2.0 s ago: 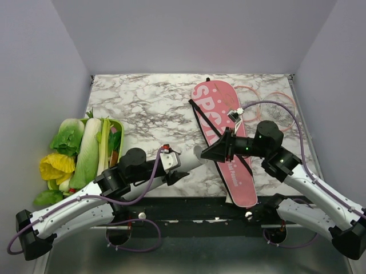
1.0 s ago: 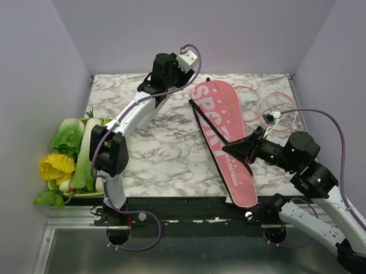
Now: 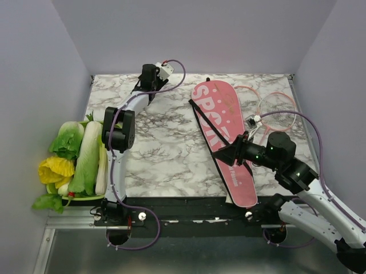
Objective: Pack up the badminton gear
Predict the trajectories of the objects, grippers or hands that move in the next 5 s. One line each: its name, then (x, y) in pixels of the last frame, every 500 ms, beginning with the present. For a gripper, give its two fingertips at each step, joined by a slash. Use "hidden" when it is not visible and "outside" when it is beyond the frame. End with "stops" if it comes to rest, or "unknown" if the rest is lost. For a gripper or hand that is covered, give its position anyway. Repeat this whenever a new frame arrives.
white shuttlecock tube: (136, 98) (129, 94) (121, 89) stops
pink racket bag: (225, 137) (225, 137) (225, 137) (225, 137) (225, 137) (226, 135) (209, 117) (224, 103) (211, 113) (191, 105) (190, 113)
robot's left gripper: (144, 76)/(153, 84) (143, 62)/(157, 73) (171, 83)/(187, 94) (166, 129)/(182, 139) (162, 141)/(177, 151) stops
robot's right gripper: (213, 153)/(218, 150) (210, 142)/(219, 139) (214, 143)/(227, 139) (209, 158)/(221, 151) (215, 161)/(226, 154) (224, 154)/(224, 154) (220, 129)/(220, 129) (226, 120)/(226, 120) (202, 122)/(202, 122) (185, 108)/(185, 108) (177, 120)/(184, 125)

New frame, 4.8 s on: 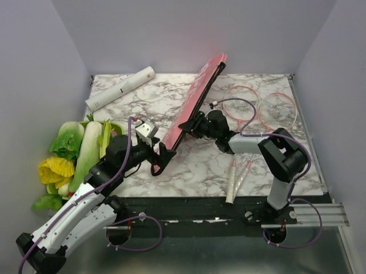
pink racket bag: (190, 111) (190, 116) (190, 118) (190, 118) (190, 118) (190, 117) (190, 117) (195, 117) (200, 119) (203, 122) (203, 122)
robot's left gripper: (161, 140)/(176, 151) (164, 143)/(179, 153) (162, 134)/(178, 143) (164, 144)/(176, 155) (167, 145)/(177, 155) (171, 150)/(176, 155) (176, 154)/(176, 154) (182, 146)/(182, 146) (189, 149)/(189, 149) (195, 151)/(195, 151) (195, 151)/(195, 151)
robot's right gripper: (180, 125)/(183, 128) (187, 121)/(196, 126) (208, 137)/(220, 140) (212, 141)/(224, 143) (212, 144)/(224, 146) (212, 145)/(224, 146) (213, 146)/(225, 148) (218, 145)/(230, 147) (209, 141)/(219, 143) (200, 139)/(209, 142) (203, 137)/(212, 141)

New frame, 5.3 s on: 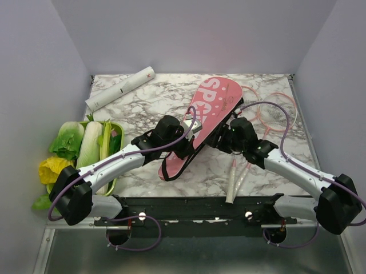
pink racket bag: (204, 122) (204, 122) (204, 122) (204, 123) (204, 124) (204, 124) (204, 124) (203, 125) (200, 125) (198, 124) (196, 122)
robot's left gripper: (195, 151)/(195, 151) (196, 151)/(196, 151) (195, 151)/(195, 151) (195, 151)/(195, 151) (196, 150)/(196, 150) (196, 150)/(196, 150) (196, 150)/(196, 150) (196, 150)/(196, 150) (192, 148)/(192, 148) (186, 138)/(194, 147) (187, 148)/(189, 151)
robot's right gripper: (205, 141)/(214, 145) (204, 144)/(213, 148) (203, 143)/(212, 146) (201, 142)/(210, 146) (200, 141)/(209, 145) (206, 142)/(215, 146) (202, 134)/(211, 139) (196, 131)/(204, 136) (195, 130)/(195, 130) stops

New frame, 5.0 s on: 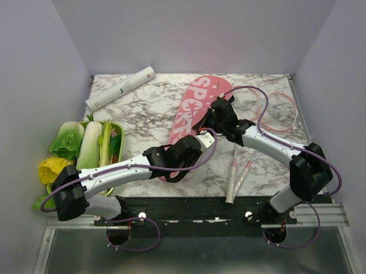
pink racket bag: (196, 122) (195, 121) (194, 119) (196, 120) (197, 121) (197, 122) (197, 120) (198, 119) (196, 119) (190, 123) (185, 123)
pink badminton racket: (237, 137) (237, 137) (237, 137) (237, 137) (237, 137) (237, 136) (243, 137) (236, 153) (222, 151) (202, 129) (197, 123)
pink badminton racket: (262, 140) (262, 140) (262, 140) (262, 140) (263, 140) (263, 140) (270, 139) (270, 143) stops
robot's left gripper: (187, 148)/(189, 151) (189, 154)/(189, 154) (180, 152)/(180, 152) (189, 154)/(189, 154) (187, 152)/(187, 152) (186, 152)/(186, 152) (187, 146)/(187, 146) (186, 142)/(186, 142) (187, 143)/(187, 143) (192, 154)/(192, 154) (193, 157)/(193, 157)
robot's right gripper: (194, 129)/(194, 129) (193, 132)/(194, 132) (215, 122)/(224, 126) (232, 136)/(242, 140) (230, 138)/(239, 141) (236, 142)/(236, 142) (240, 145)/(240, 145) (236, 160)/(236, 160) (221, 157)/(221, 157) (202, 135)/(202, 135) (199, 130)/(203, 130)

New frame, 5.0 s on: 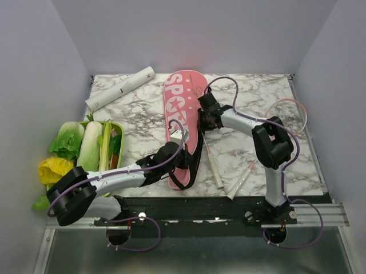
pink badminton racket: (197, 123) (198, 123) (198, 123) (198, 123) (197, 122) (191, 119) (190, 120) (192, 123) stops
robot's right gripper: (198, 130)/(202, 130) (210, 141)/(217, 141) (216, 168)/(223, 167) (212, 173)/(219, 172) (211, 169)/(211, 169) (203, 165)/(203, 165) (195, 165)/(201, 166) (202, 166)/(209, 166) (203, 171)/(208, 171) (199, 173)/(203, 174) (195, 171)/(198, 172)

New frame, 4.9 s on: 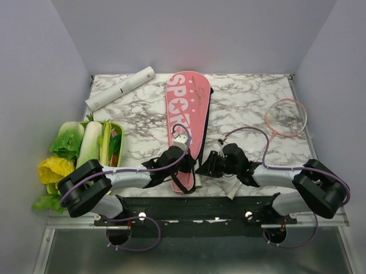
pink badminton racket: (270, 143) (270, 143) (270, 143) (270, 143) (270, 143) (270, 143) (270, 143) (267, 142) (254, 143) (237, 152) (229, 167)
robot's left gripper: (196, 162)/(196, 162) (196, 162)/(196, 162) (192, 161)/(192, 161) (191, 157)/(191, 157) (187, 157)/(187, 157) (187, 158)/(187, 158) (187, 158)/(187, 158) (188, 159)/(188, 159) (188, 157)/(188, 157) (186, 149)/(186, 149) (184, 147)/(184, 147)
robot's right gripper: (196, 171)/(199, 172) (190, 172)/(192, 173) (182, 173)/(184, 175) (182, 172)/(186, 173) (207, 157)/(219, 159) (248, 140)/(260, 147) (260, 148)/(270, 155) (261, 148)/(261, 148) (251, 144)/(251, 144) (236, 162)/(236, 162) (229, 173)/(229, 173)

